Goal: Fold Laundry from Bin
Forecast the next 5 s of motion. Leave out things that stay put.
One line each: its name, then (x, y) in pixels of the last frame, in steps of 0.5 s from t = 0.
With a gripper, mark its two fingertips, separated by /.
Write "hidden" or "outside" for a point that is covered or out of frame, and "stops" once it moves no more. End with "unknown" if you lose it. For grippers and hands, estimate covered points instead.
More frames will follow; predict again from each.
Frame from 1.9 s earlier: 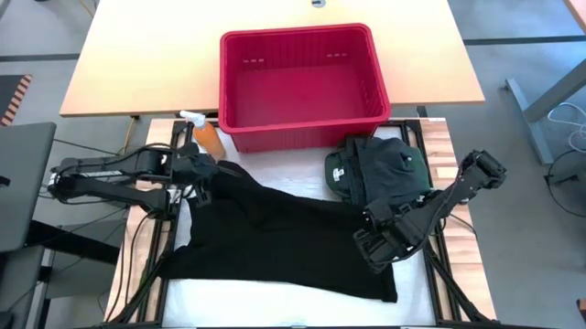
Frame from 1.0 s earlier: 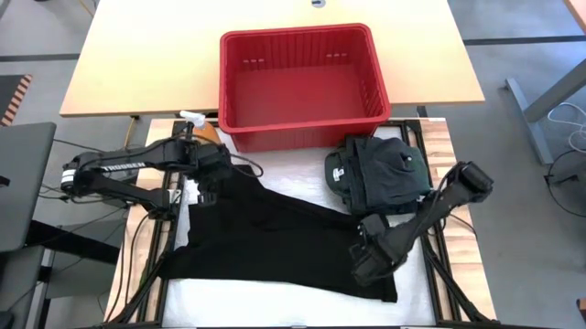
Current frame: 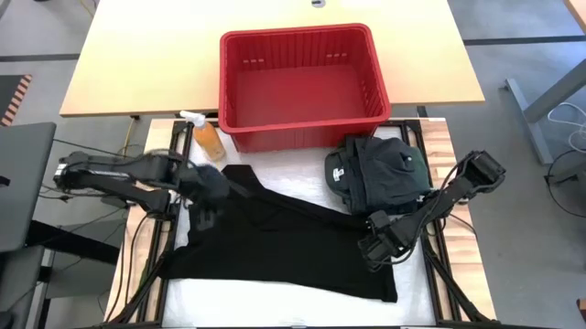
black T-shirt: (277, 239) (277, 239) (277, 239) (277, 239) (279, 239) (282, 241) (284, 254) stops
left gripper: (218, 218)/(220, 200) (226, 215)/(225, 201) (231, 212)/(229, 201) (231, 209)/(230, 202) (224, 228)/(224, 224) (212, 263)/(214, 258) (199, 292)/(204, 288) (202, 284)/(207, 280) (211, 273)/(216, 269) (211, 270)/(216, 265) (212, 264)/(217, 260)
right gripper: (368, 259)/(360, 245) (369, 259)/(362, 248) (370, 260)/(364, 251) (369, 260)/(366, 254) (378, 274)/(375, 270) (394, 299)/(391, 294) (388, 317)/(384, 312) (393, 315)/(388, 310) (388, 310)/(377, 299) (387, 312)/(375, 300) (381, 321)/(369, 310)

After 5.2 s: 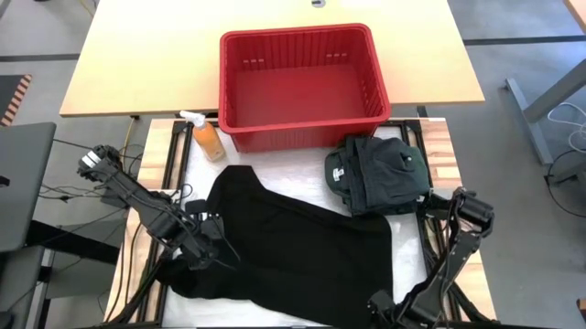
left gripper: (212, 262)/(217, 258) (213, 262)/(217, 258) (213, 262)/(218, 258) (213, 262)/(218, 258) (213, 263)/(218, 259) (213, 263)/(218, 259) (214, 264)/(218, 259) (218, 256)/(222, 251) (229, 234)/(232, 229) (244, 207)/(245, 202) (244, 190)/(244, 185)
right gripper: (379, 324)/(367, 313) (376, 323)/(367, 314) (374, 322)/(367, 315) (372, 321)/(368, 316) (376, 321)/(371, 316) (385, 325)/(381, 320) (388, 326)/(384, 321) (387, 324)/(382, 320) (364, 315)/(360, 311) (325, 300)/(321, 295) (313, 290)/(309, 286)

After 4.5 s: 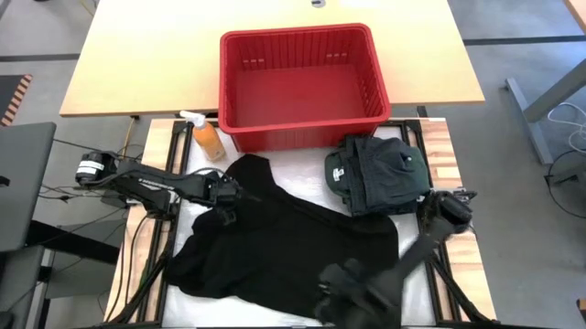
black T-shirt: (287, 248) (282, 243) (278, 238) (282, 239) (299, 247) stops
left gripper: (244, 207)/(245, 202) (244, 190)/(244, 185) (244, 174)/(244, 168) (245, 203)/(246, 198) (239, 245)/(242, 240) (231, 275)/(240, 264) (233, 285)/(242, 275) (233, 277)/(239, 269) (232, 262)/(237, 255) (230, 247)/(234, 241) (222, 252)/(228, 244)
right gripper: (325, 300)/(321, 295) (313, 290)/(309, 286) (300, 281)/(297, 276) (346, 304)/(342, 300) (375, 303)/(371, 299) (371, 299)/(367, 294) (370, 298)/(367, 294) (361, 299)/(357, 295) (343, 300)/(340, 295) (326, 300)/(323, 296) (319, 301)/(315, 296)

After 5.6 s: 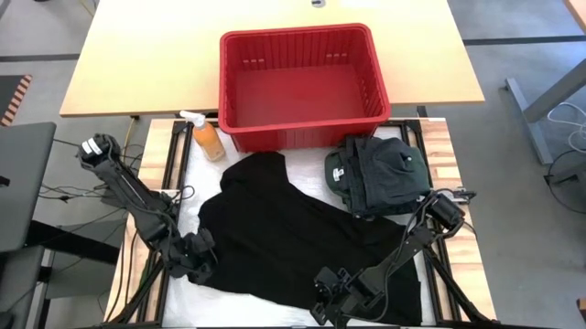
left gripper: (206, 274)/(216, 261) (201, 276)/(211, 263) (195, 277)/(206, 265) (204, 290)/(211, 282) (199, 289)/(205, 283) (195, 281)/(202, 273) (196, 274)/(207, 263) (199, 268)/(212, 255) (208, 270)/(217, 259) (208, 255)/(219, 242) (210, 259)/(223, 243)

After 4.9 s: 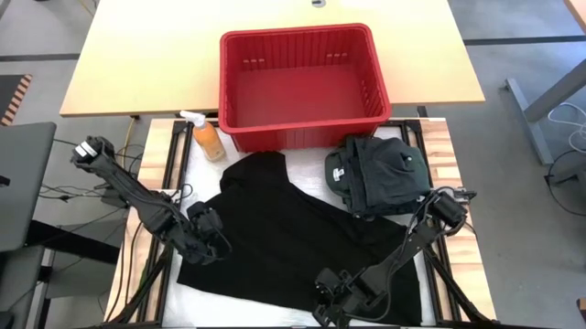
left gripper: (211, 259)/(223, 244) (207, 268)/(220, 253) (203, 284)/(217, 270) (201, 294)/(214, 282) (201, 294)/(209, 287) (200, 292)/(205, 288) (196, 290)/(202, 286) (193, 289)/(199, 284) (193, 289)/(199, 284) (191, 288)/(198, 283) (184, 286)/(199, 275)
right gripper: (322, 303)/(315, 293) (346, 304)/(335, 290) (362, 301)/(351, 286) (363, 289)/(352, 275) (365, 285)/(358, 276) (370, 286)/(366, 280) (380, 291)/(375, 285) (389, 295)/(384, 289) (392, 292)/(387, 286) (396, 294)/(387, 284) (389, 303)/(377, 289)

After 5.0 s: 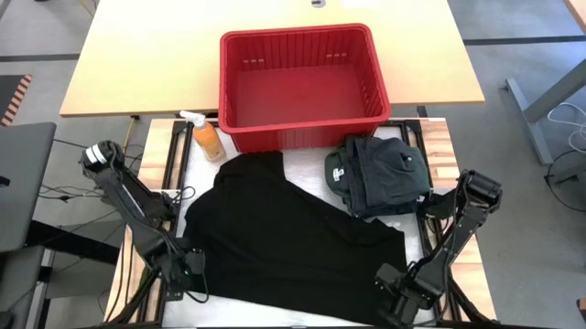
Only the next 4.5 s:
left gripper: (183, 286)/(200, 274) (201, 257)/(214, 240) (232, 232)/(239, 212) (251, 203)/(251, 184) (262, 182)/(258, 169) (262, 175)/(259, 170) (243, 187)/(241, 182) (246, 184)/(241, 177) (257, 183)/(251, 171) (269, 177)/(263, 169)
right gripper: (388, 303)/(376, 290) (379, 268)/(370, 252) (361, 236)/(355, 218) (362, 233)/(357, 216) (373, 237)/(368, 225) (387, 239)/(383, 233) (401, 231)/(397, 226) stops

